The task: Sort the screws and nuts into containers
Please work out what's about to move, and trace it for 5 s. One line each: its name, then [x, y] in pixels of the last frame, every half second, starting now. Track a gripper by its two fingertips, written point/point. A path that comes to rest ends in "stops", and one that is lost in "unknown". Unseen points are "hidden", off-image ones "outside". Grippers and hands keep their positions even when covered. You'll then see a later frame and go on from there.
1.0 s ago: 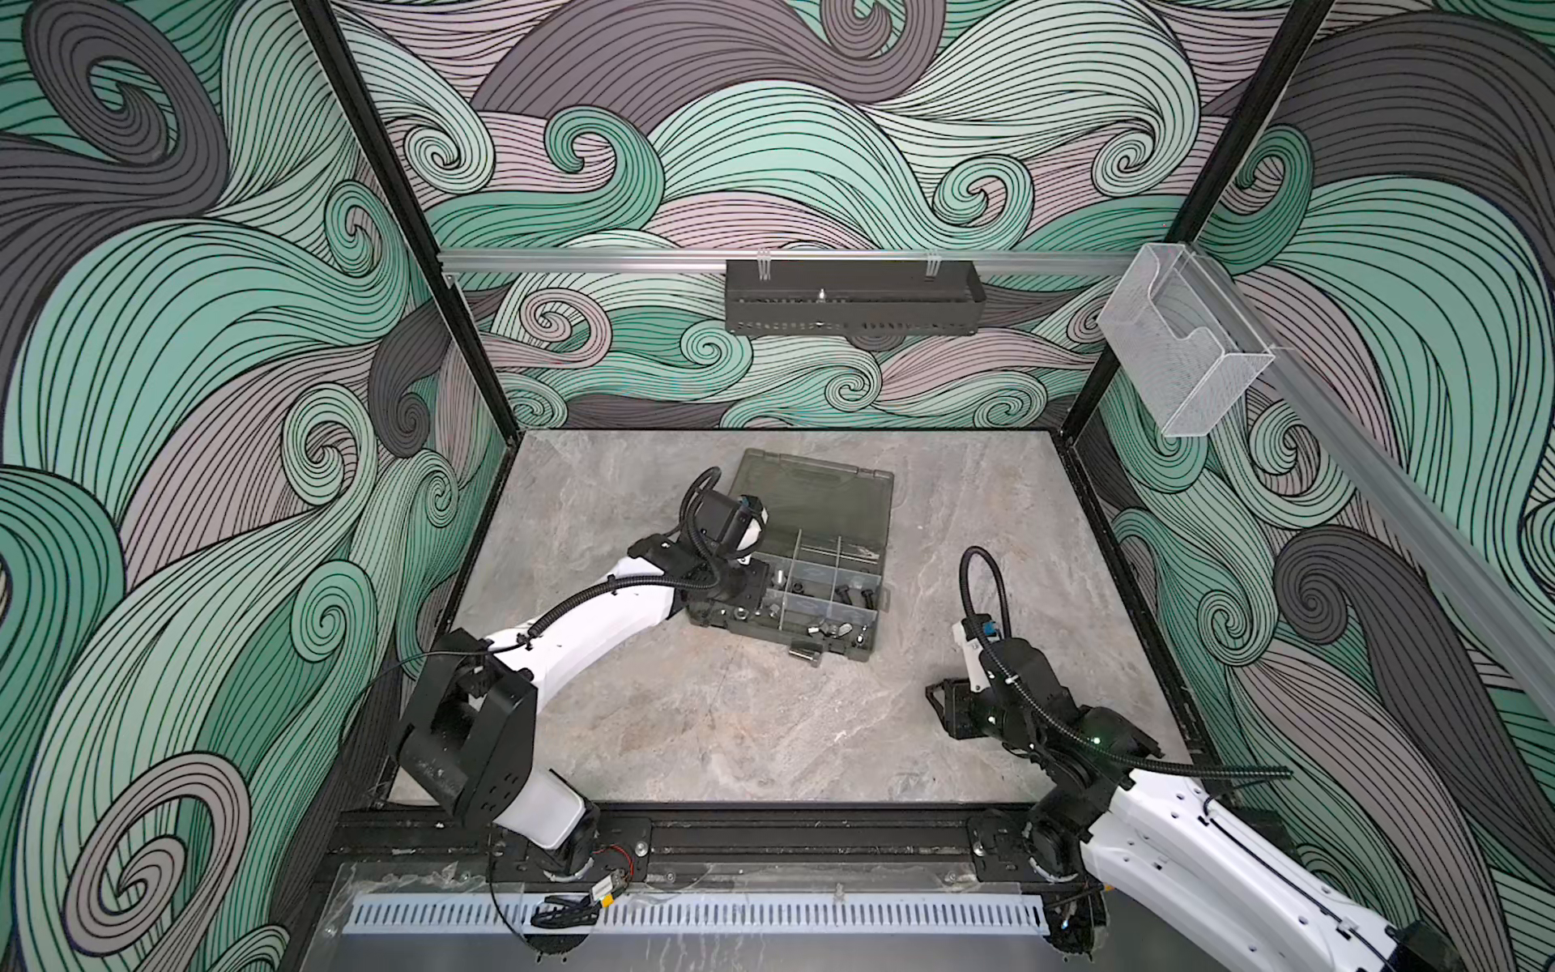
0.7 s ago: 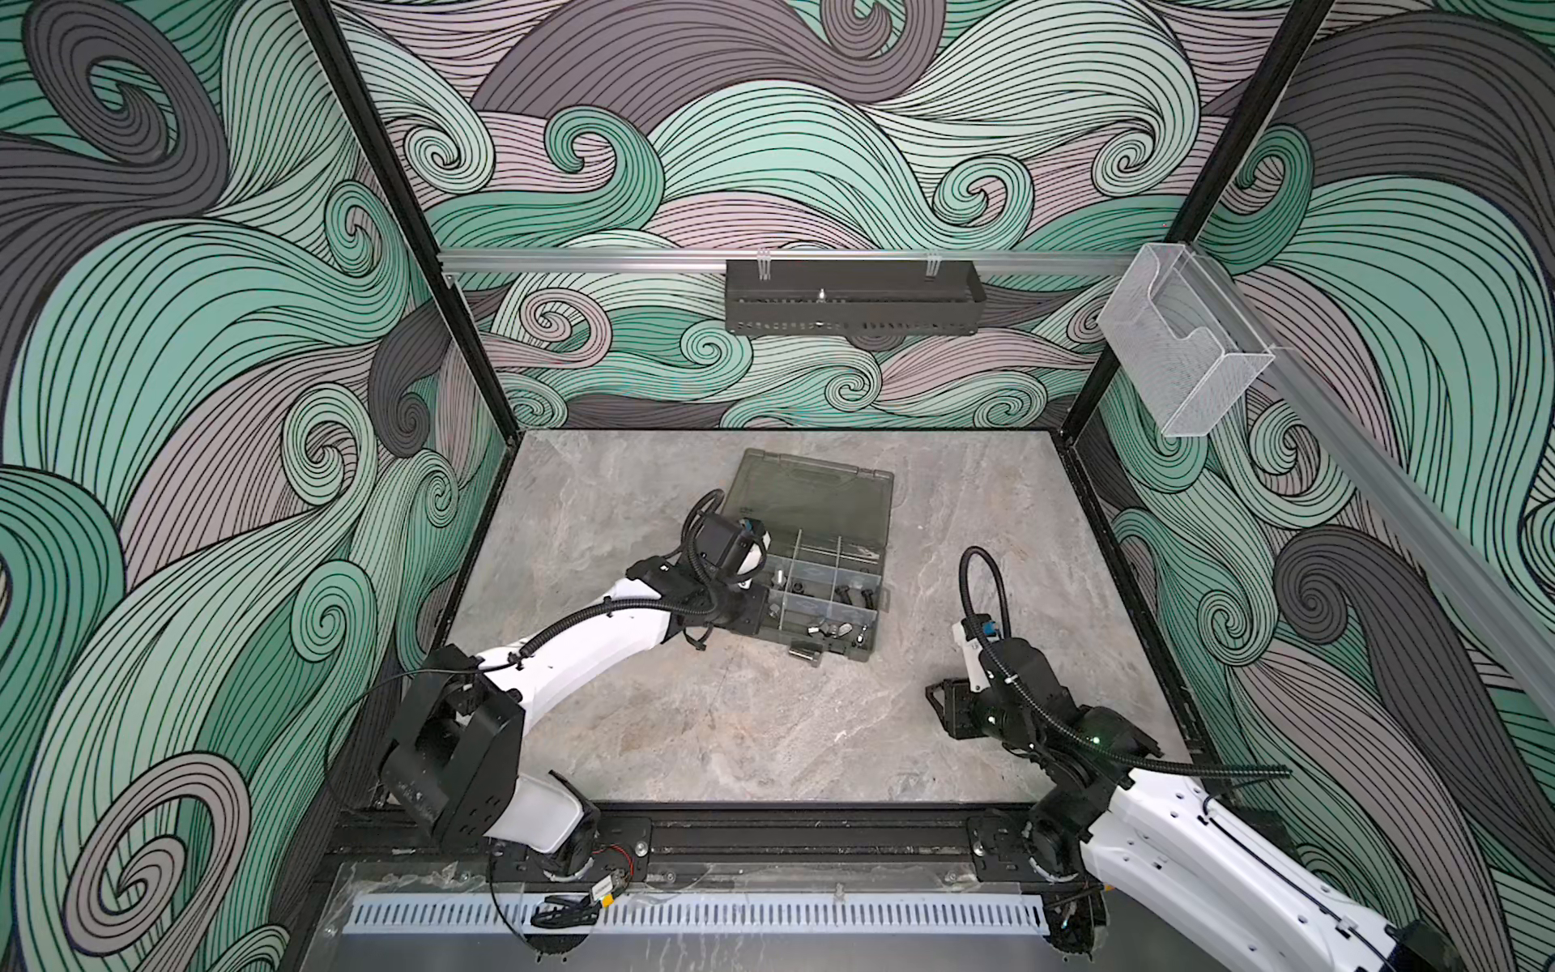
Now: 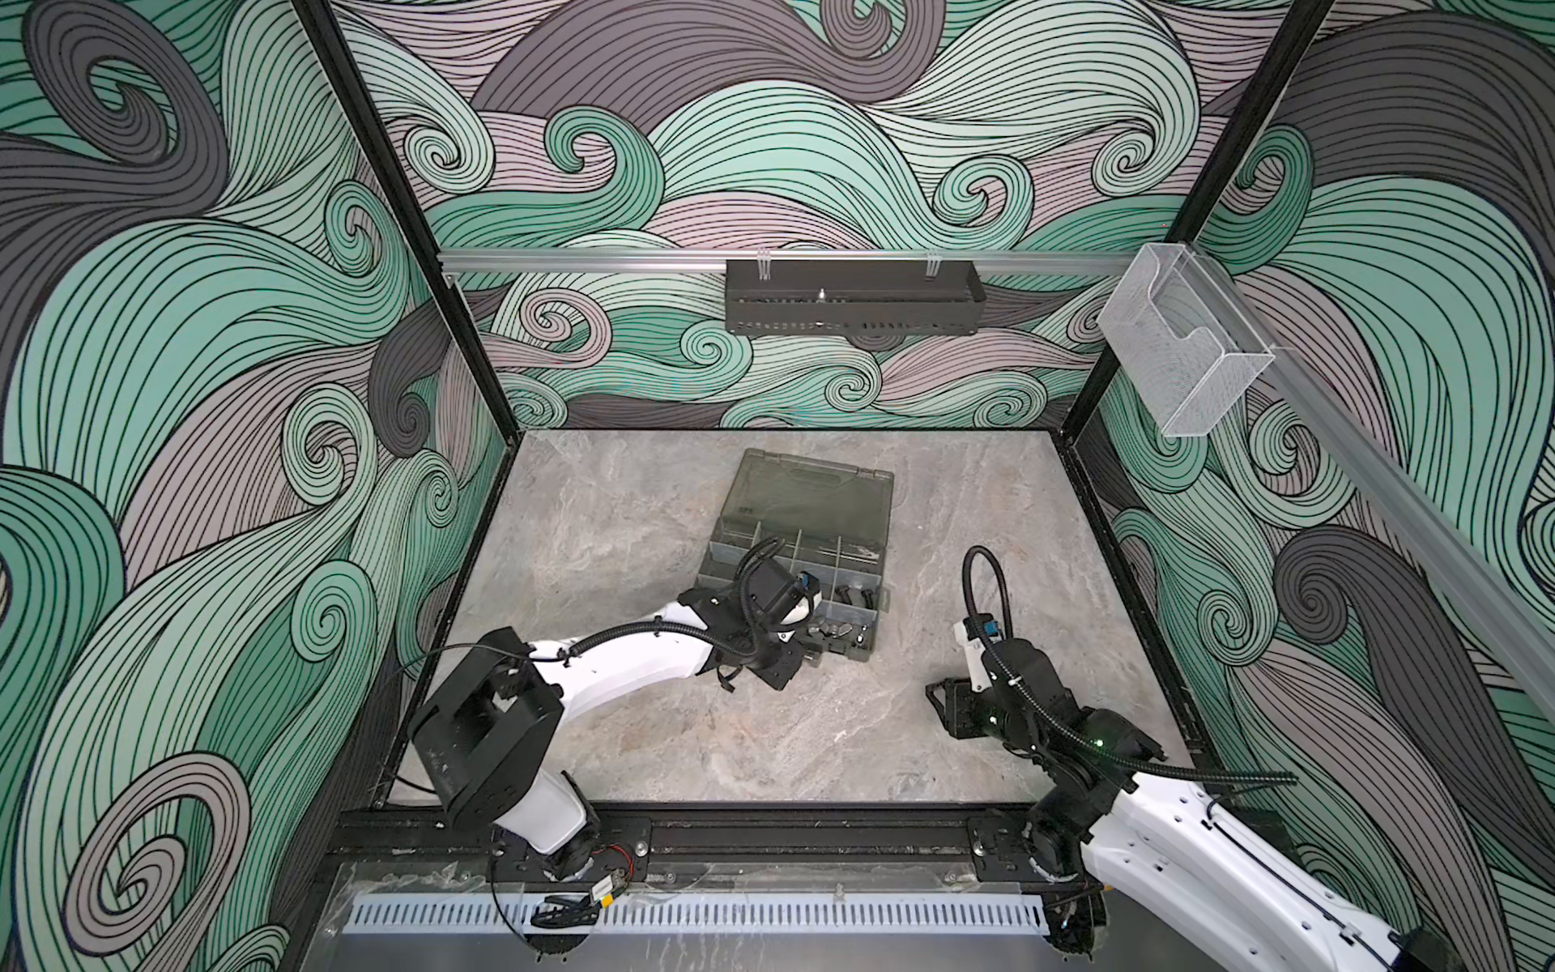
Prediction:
robot's left gripper: [777, 651]/[798, 667] [792, 652]/[813, 676] [795, 650]/[815, 678] [801, 648]/[820, 678] [805, 645]/[823, 675] [816, 646]/[832, 672] [822, 651]/[832, 666] [811, 663]/[826, 684] [802, 668]/[817, 690] stops

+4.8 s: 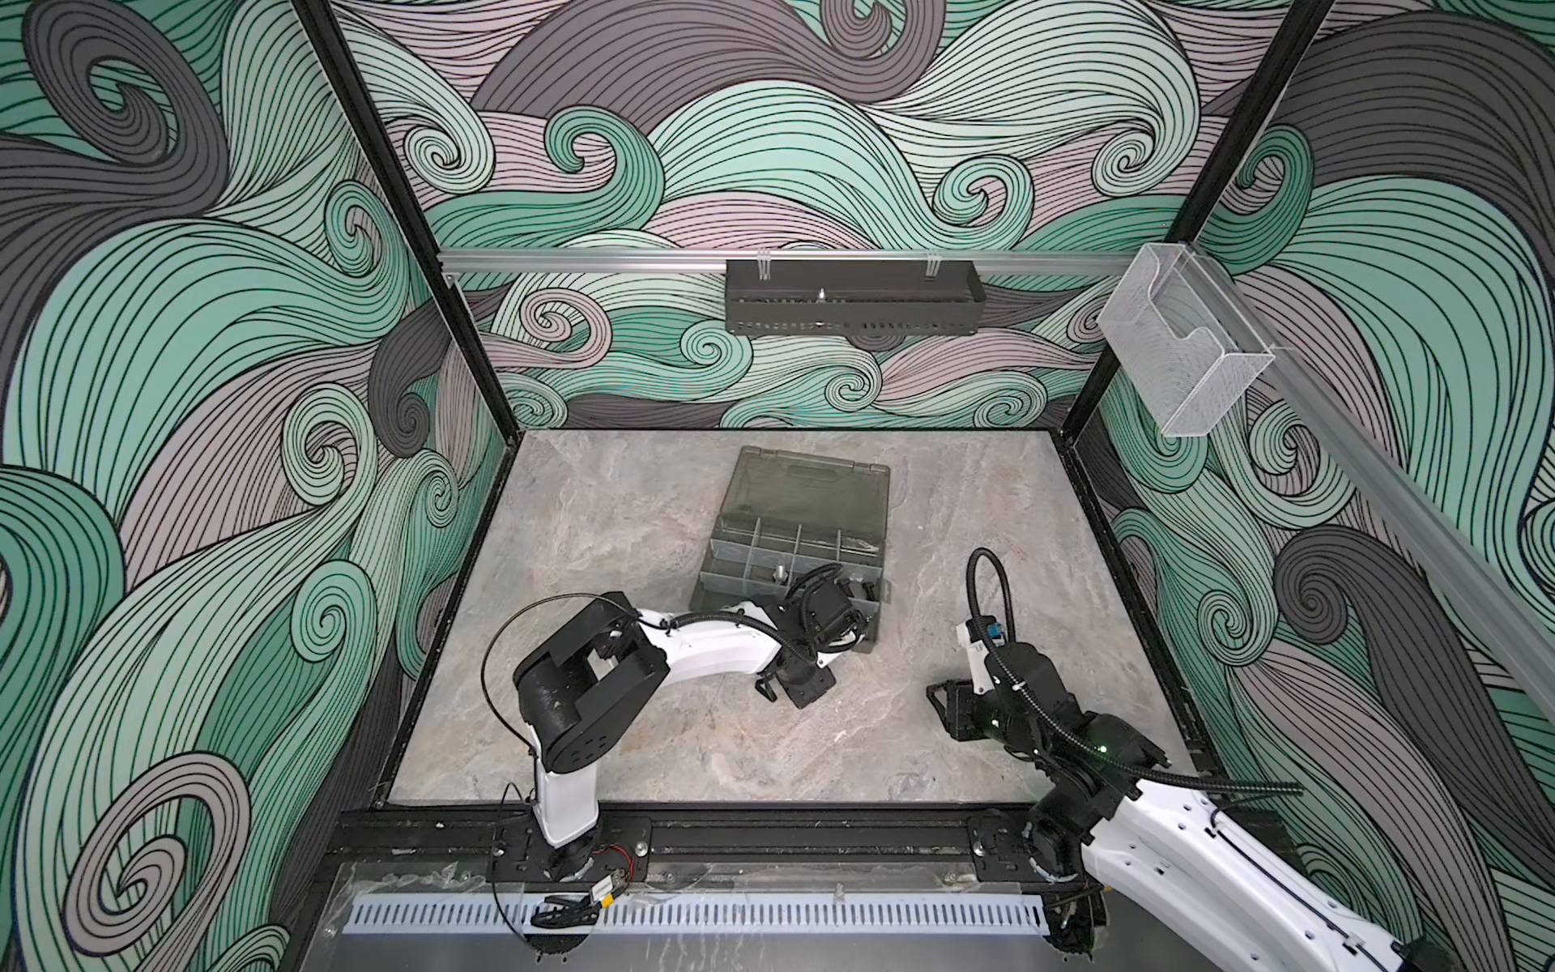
robot's left gripper: [802, 672]/[811, 685] [808, 627]/[818, 638] [781, 546]/[792, 554] [775, 552]/[786, 560] [764, 558]/[786, 573] [750, 537]/[775, 551] [701, 524]/[731, 536] [618, 516]/[670, 522] [539, 544]/[606, 534] [538, 583]/[599, 569] [552, 576]/[609, 564]
robot's right gripper: [928, 692]/[950, 690] [928, 692]/[950, 690] [928, 693]/[950, 691] [928, 694]/[950, 692] [928, 693]/[950, 692] [928, 693]/[950, 691] [931, 661]/[956, 657] [937, 593]/[974, 585] [979, 565]/[1049, 568] [981, 576]/[1045, 582] [975, 562]/[1035, 568]

